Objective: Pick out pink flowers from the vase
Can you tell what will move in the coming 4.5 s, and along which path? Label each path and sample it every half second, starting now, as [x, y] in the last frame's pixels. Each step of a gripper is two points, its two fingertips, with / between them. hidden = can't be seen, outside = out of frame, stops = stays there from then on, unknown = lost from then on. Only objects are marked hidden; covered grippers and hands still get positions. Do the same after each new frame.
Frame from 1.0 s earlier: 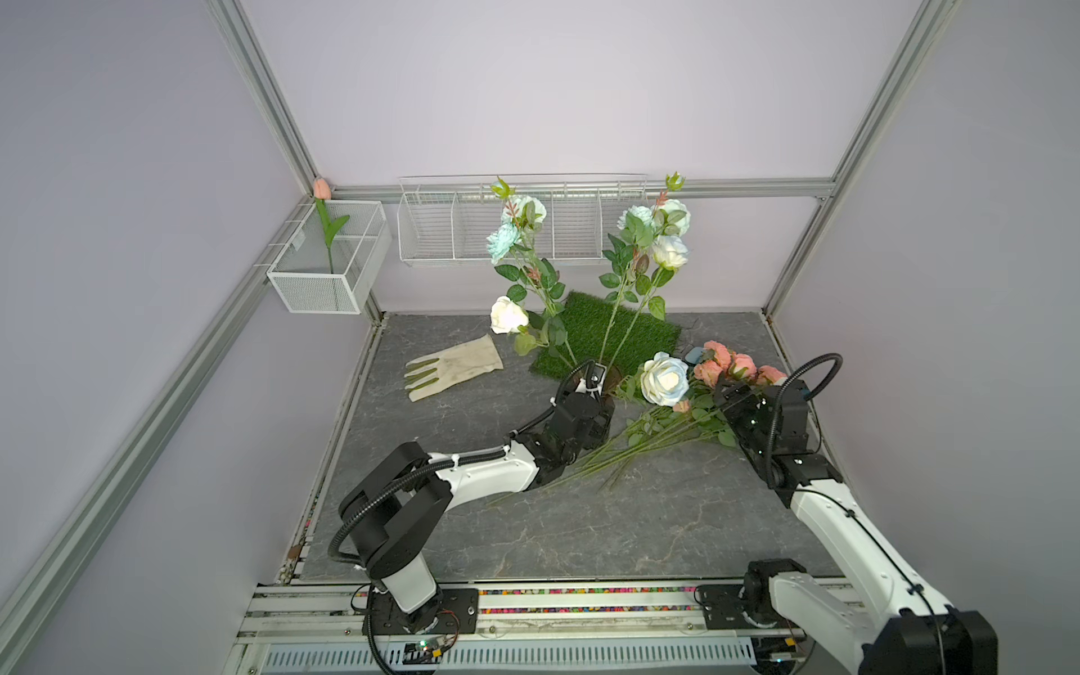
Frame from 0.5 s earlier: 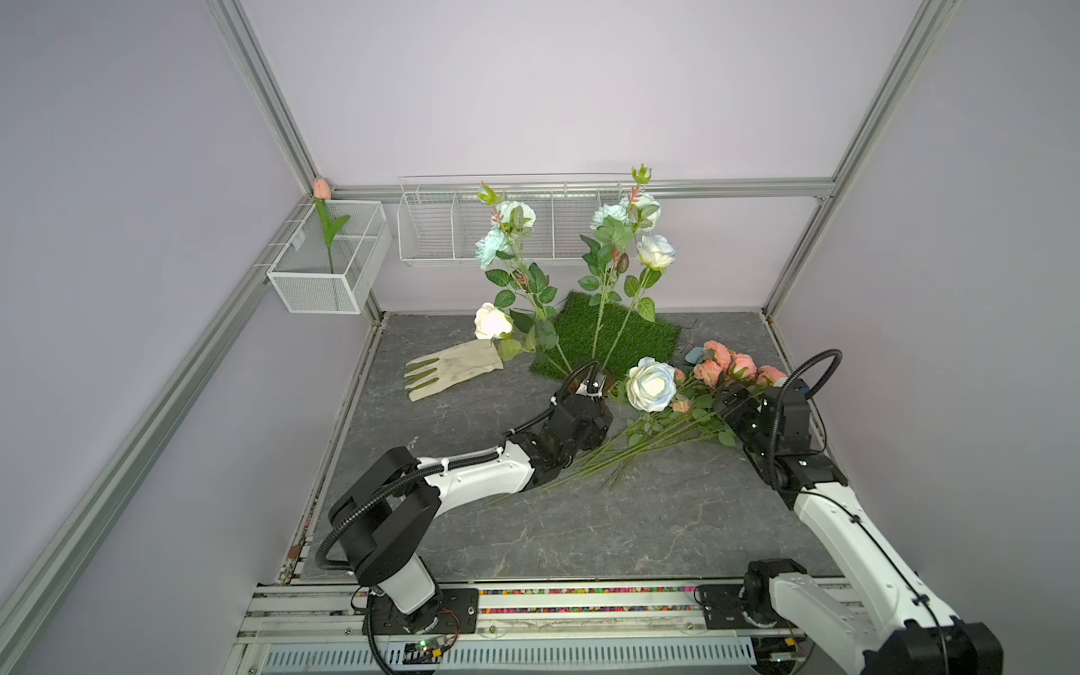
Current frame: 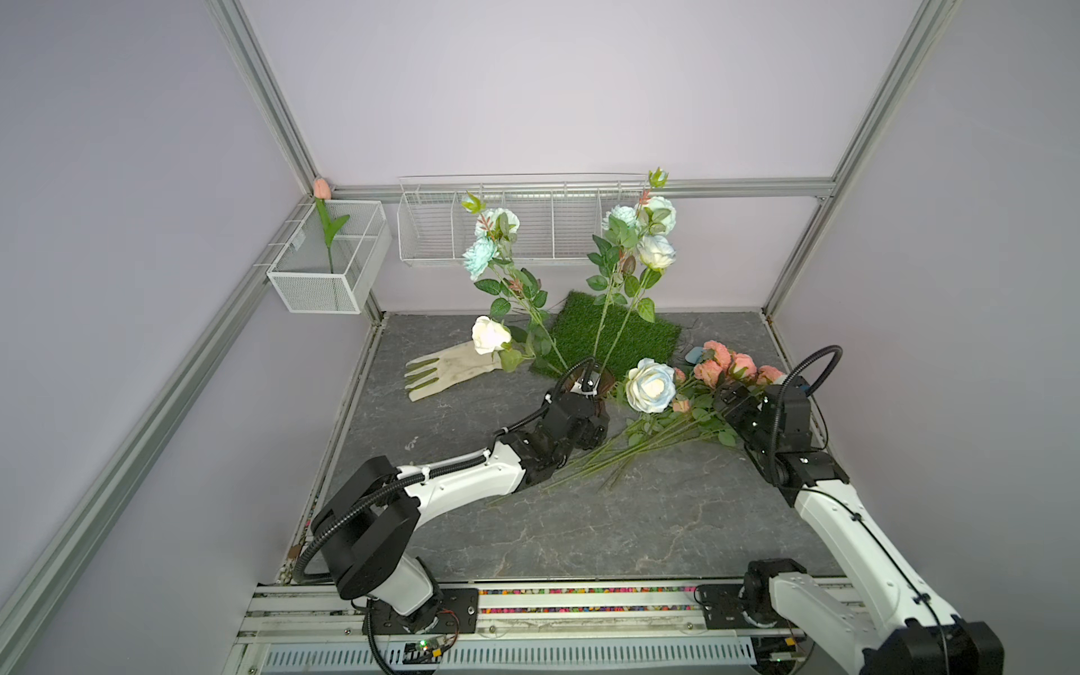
robot's left gripper: [566, 391]/[601, 408] [563, 397]/[599, 418] [548, 426]/[586, 450] [469, 422]/[513, 416] [444, 417]/[487, 406] [406, 399]/[448, 387] [415, 401]/[457, 392] [432, 394]/[474, 392] [407, 397]/[449, 389] [403, 408]/[444, 398]
robot's right gripper: [720, 388]/[746, 416] [740, 396]/[770, 428] [767, 402]/[800, 437] [770, 406]/[808, 436] [769, 402]/[809, 430] [733, 407]/[772, 419] [715, 401]/[754, 405] [707, 400]/[744, 402] stops

